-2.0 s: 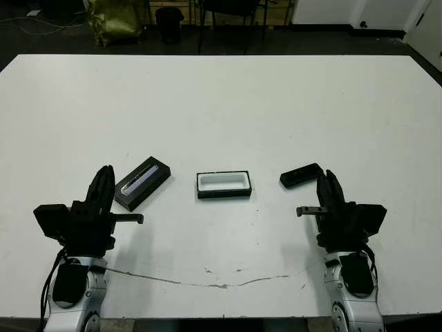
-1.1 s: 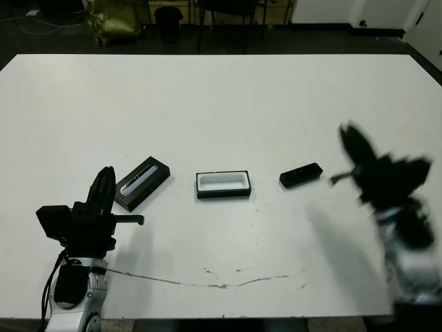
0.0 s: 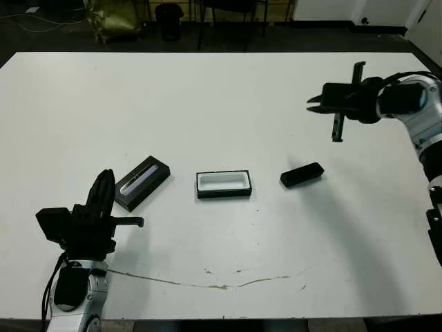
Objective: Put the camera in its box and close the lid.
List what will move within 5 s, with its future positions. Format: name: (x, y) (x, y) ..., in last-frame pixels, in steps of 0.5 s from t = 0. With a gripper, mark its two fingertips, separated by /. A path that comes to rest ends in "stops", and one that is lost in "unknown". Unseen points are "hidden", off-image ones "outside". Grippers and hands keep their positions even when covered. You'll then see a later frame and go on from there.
small black camera: (302, 175) (302, 175) (302, 175) (302, 175) (302, 175) (302, 175) (303, 176) (305, 178) (306, 185) (305, 188) (303, 191)
right gripper: (307, 109)/(307, 102) (307, 118)/(307, 111) (305, 135)/(303, 129) (305, 150)/(304, 144) (307, 158)/(306, 152) (307, 163)/(306, 157) (307, 165)/(305, 158) (312, 168)/(310, 162) (308, 178)/(306, 172) (310, 182)/(307, 176) (313, 184)/(309, 179)

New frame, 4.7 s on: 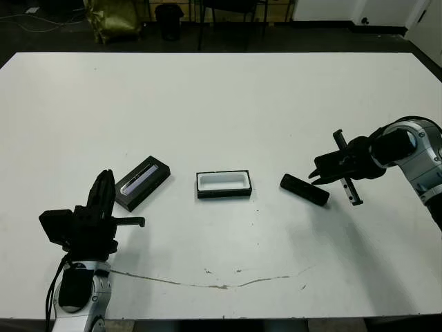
small black camera: (305, 190) (302, 192) (300, 194) stops
right gripper: (311, 183)/(308, 178) (313, 185)/(310, 179) (315, 187)/(311, 181) (318, 185)/(316, 179) (326, 168)/(329, 164) (329, 161)/(336, 158) (309, 194)/(316, 192) (299, 197)/(318, 191) (288, 201)/(320, 191) (279, 205)/(322, 195) (282, 204)/(322, 196)

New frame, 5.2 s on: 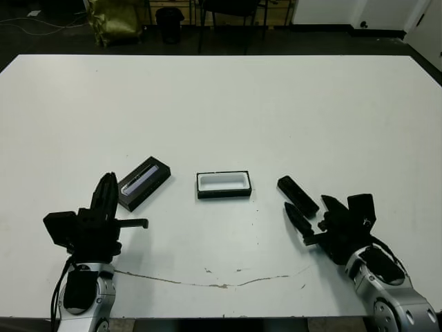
small black camera: (298, 196) (301, 188) (303, 179) (305, 171) (295, 116) (247, 129) (224, 153) (227, 165) (231, 173) (228, 180) (225, 181)
right gripper: (285, 203)/(322, 195) (291, 195)/(320, 187) (297, 187)/(318, 180) (303, 180)/(316, 172) (297, 130)/(309, 114) (254, 139)/(258, 119) (233, 160)/(231, 142) (237, 172)/(233, 154) (242, 179)/(238, 162) (237, 185)/(234, 169) (234, 186)/(231, 169)

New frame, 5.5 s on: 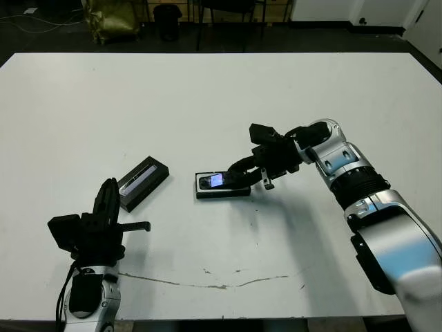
left gripper: (108, 179)/(115, 178) (107, 179)/(114, 178) (107, 180)/(114, 179) (107, 180)/(113, 180) (106, 180)/(113, 180) (101, 177)/(107, 177) (96, 169)/(102, 169) (101, 168)/(128, 178) (96, 168)/(142, 187) (101, 174)/(145, 193) (104, 173)/(144, 195)
right gripper: (231, 187)/(228, 170) (229, 189)/(224, 171) (232, 191)/(228, 156) (245, 174)/(246, 140) (261, 147)/(271, 129) (298, 166)/(305, 160) (301, 174)/(307, 171) (298, 175)/(304, 172) (298, 175)/(304, 172) (295, 178)/(302, 175) (295, 179)/(301, 177)

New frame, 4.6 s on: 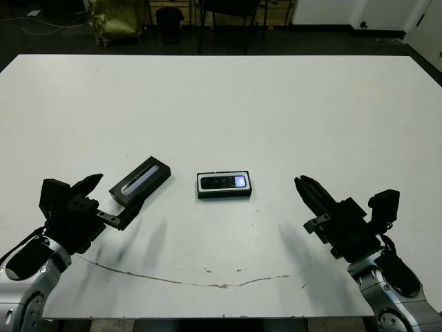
black box lid: (140, 183) (140, 183) (140, 183) (140, 183) (140, 183) (138, 183) (138, 183) (135, 183) (137, 181) (163, 162) (189, 142)
left gripper: (103, 175)/(145, 194) (104, 173)/(144, 195) (105, 170)/(143, 196) (109, 174)/(148, 196) (110, 176)/(146, 200) (110, 172)/(147, 196) (114, 168)/(148, 194) (119, 167)/(146, 195) (125, 171)/(141, 197) (151, 150)/(165, 179) (176, 129)/(188, 161)

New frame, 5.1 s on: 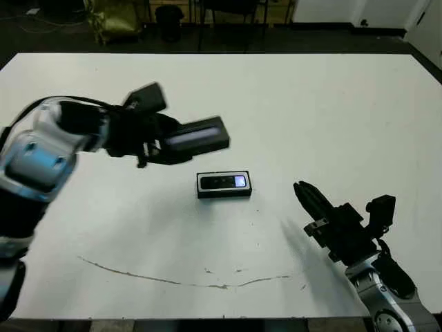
black box lid: (195, 138) (215, 150) (225, 161) (229, 170) (231, 172) (230, 174) (230, 175) (229, 175) stops
left gripper: (181, 125)/(193, 158) (205, 133)/(211, 167) (216, 144)/(219, 176) (221, 152)/(222, 181) (223, 154)/(224, 183) (223, 155)/(223, 185) (222, 157)/(223, 186) (220, 158)/(222, 188) stops

